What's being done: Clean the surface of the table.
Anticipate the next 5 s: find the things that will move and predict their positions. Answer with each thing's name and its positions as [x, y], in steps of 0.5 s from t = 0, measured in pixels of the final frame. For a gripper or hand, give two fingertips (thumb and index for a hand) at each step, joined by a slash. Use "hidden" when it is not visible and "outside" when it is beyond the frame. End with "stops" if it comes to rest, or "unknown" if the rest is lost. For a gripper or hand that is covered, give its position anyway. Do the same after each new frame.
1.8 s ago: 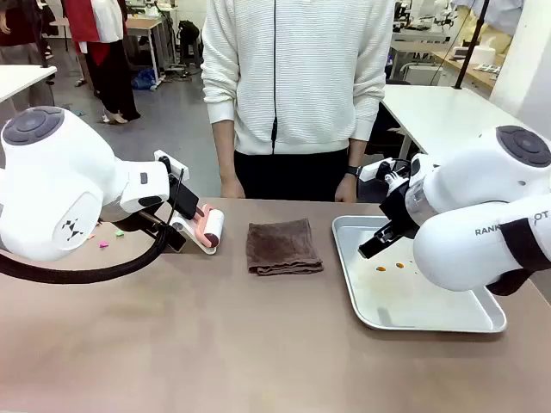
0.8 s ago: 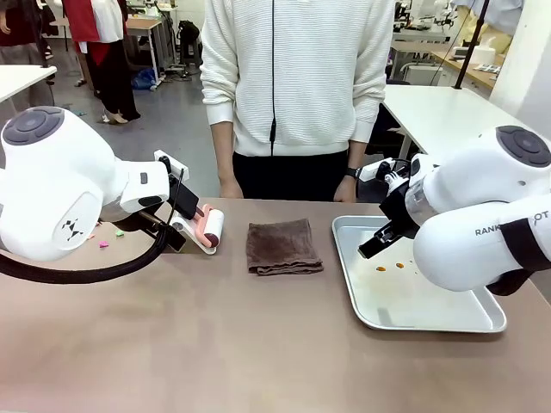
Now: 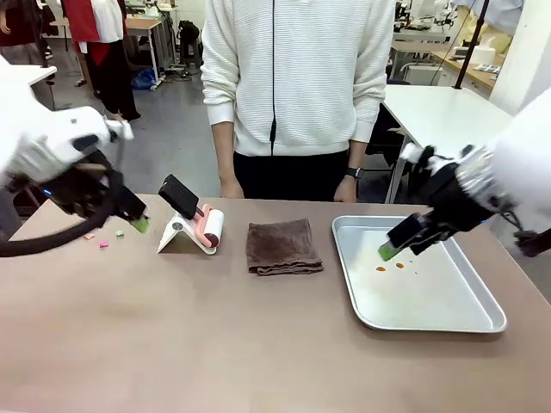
robot's left gripper: [147, 232]/[109, 226] [74, 178]/[51, 199] outside outside outside [1, 131]/[1, 170] [118, 122]/[103, 151] [167, 168]/[143, 187] [161, 186]/[135, 204] [160, 184]/[133, 203] [168, 176]/[140, 195]
robot's right gripper: [409, 251]/[379, 255] [487, 225]/[462, 203] outside outside outside outside [484, 206]/[449, 187] [379, 226]/[343, 209] [335, 254]/[298, 237] [333, 255]/[296, 239] [328, 243]/[292, 227]

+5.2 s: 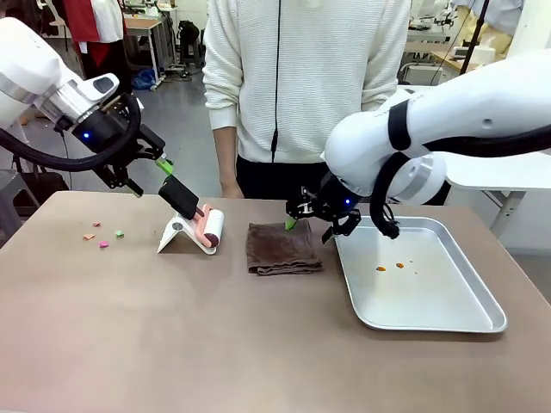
pink lint roller with black handle: [195, 213] [195, 213] [195, 213] [195, 213] [195, 213] [195, 213] [196, 213] [196, 203] [196, 190] [171, 167] [96, 154]
folded brown cloth: [282, 248] [282, 248] [282, 248] [282, 248] [282, 248] [282, 248] [282, 248] [281, 247] [280, 245] [282, 232] [321, 221]
robot's left gripper: [172, 175]/[144, 195] [182, 183]/[156, 204] [186, 182]/[160, 204] [186, 183]/[161, 205] [189, 192]/[171, 207] [182, 194]/[173, 202] [182, 197]/[176, 202] [182, 194]/[176, 199] [186, 176]/[181, 182] [148, 153]/[146, 161] [47, 137]/[51, 148]
robot's right gripper: [322, 241]/[288, 227] [317, 246]/[285, 237] [317, 248]/[285, 247] [312, 247]/[279, 247] [306, 249]/[287, 248] [303, 249]/[289, 248] [295, 248]/[292, 248] [294, 248]/[292, 248] [294, 248]/[292, 247] [288, 218]/[285, 216] [323, 204]/[322, 201]

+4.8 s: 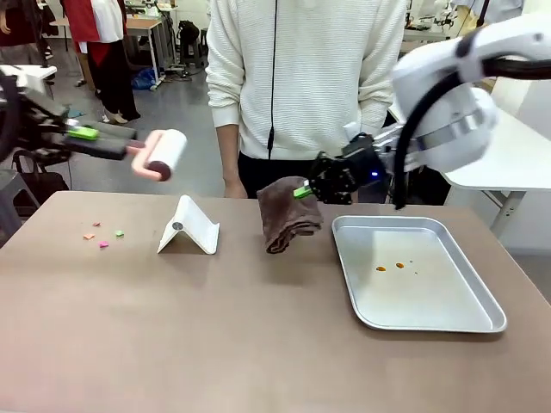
pink lint roller with black handle: [132, 150] [41, 161] [24, 176] [7, 192] [8, 193] stops
folded brown cloth: [289, 213] [368, 234] [424, 230] [480, 226] [469, 227] [457, 228] [451, 229] stops
hand on the right: [333, 209]/[341, 220] [334, 209]/[342, 220] [334, 208]/[341, 220] [333, 207]/[341, 219] [334, 207]/[341, 219] [334, 207]/[342, 219] [333, 206]/[340, 217] [331, 201]/[337, 213] [347, 172]/[377, 189] [355, 168]/[394, 186] [354, 168]/[393, 187]
robot's left gripper: [92, 137]/[94, 147] outside outside outside outside outside stops
robot's right gripper: [299, 200]/[297, 197] [378, 217]/[378, 214] [484, 187]/[485, 184] [497, 211]/[499, 207] [498, 211]/[499, 207] [465, 214]/[465, 210] stops

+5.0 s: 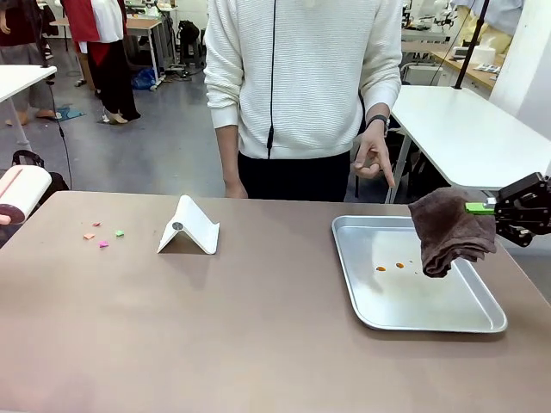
folded brown cloth: [452, 229] [457, 239] [461, 248] [444, 254] [423, 258] [401, 261] [396, 262] [403, 261] [409, 261] [435, 262] [418, 256]
hand on the left: [247, 206]/[240, 219] [244, 206]/[238, 219] [244, 206]/[237, 219] [243, 207]/[236, 219] [234, 207]/[227, 219] [222, 206]/[217, 219] [217, 205]/[212, 218] [216, 205]/[211, 218] [214, 205]/[209, 218] [223, 205]/[216, 218] [236, 205]/[229, 218]
hand on the right: [354, 168]/[393, 187] [352, 168]/[391, 188] [352, 168]/[390, 188] [351, 171]/[388, 190] [344, 183]/[371, 200] [337, 198]/[350, 211] [332, 204]/[339, 215] [328, 204]/[334, 215] [324, 204]/[330, 215] [323, 205]/[330, 216] [333, 206]/[340, 219]
robot's right gripper: [464, 213]/[465, 210] [463, 226]/[462, 223] [464, 235]/[462, 233] [439, 247]/[437, 246] [414, 258]/[412, 257] [391, 261]/[389, 260] [361, 268]/[359, 267] [362, 268]/[360, 267] [395, 263]/[393, 262] [420, 264]/[418, 262] [405, 249]/[403, 247]

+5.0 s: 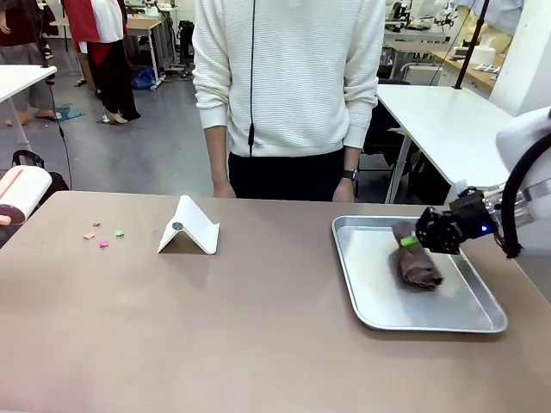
pink lint roller with black handle: [10, 195] [10, 195] [10, 195] [10, 195] [10, 195] [10, 195] [10, 198] [11, 210] [19, 221] [30, 230] [47, 230]
folded brown cloth: [418, 256] [422, 229] [457, 214] [519, 216] stops
hand on the left: [236, 205]/[229, 218] [242, 206]/[235, 218] [247, 206]/[240, 219] [250, 207]/[243, 219] stops
robot's left gripper: outside outside outside outside outside outside outside outside outside outside [11, 220]/[7, 227]
robot's right gripper: [405, 249]/[403, 247] [396, 208]/[396, 205] [486, 196]/[488, 192] [536, 202]/[539, 198] stops

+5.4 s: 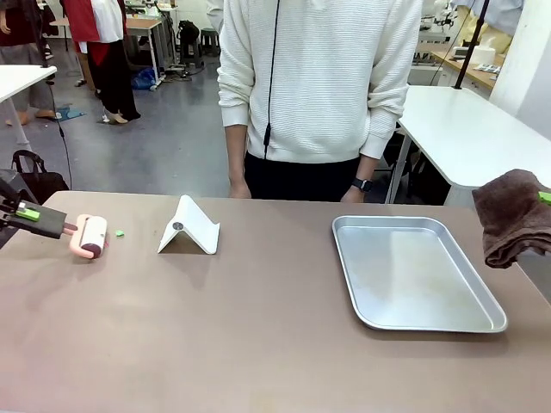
pink lint roller with black handle: [63, 229] [84, 221] [104, 213] [63, 194] [15, 210] [27, 212] [42, 213] [68, 210] [86, 203] [66, 195] [19, 194]
orange paper scrap: hidden hidden [135, 215] [95, 192] [40, 209] [57, 212] [71, 214] hidden hidden [114, 196] hidden
robot's left gripper: [34, 220]/[30, 226] [71, 213]/[67, 220] [83, 203]/[80, 211] [8, 164]/[8, 173] outside outside [12, 206]/[8, 213] [40, 204]/[36, 211] [68, 199]/[65, 205] [45, 174]/[45, 182] outside

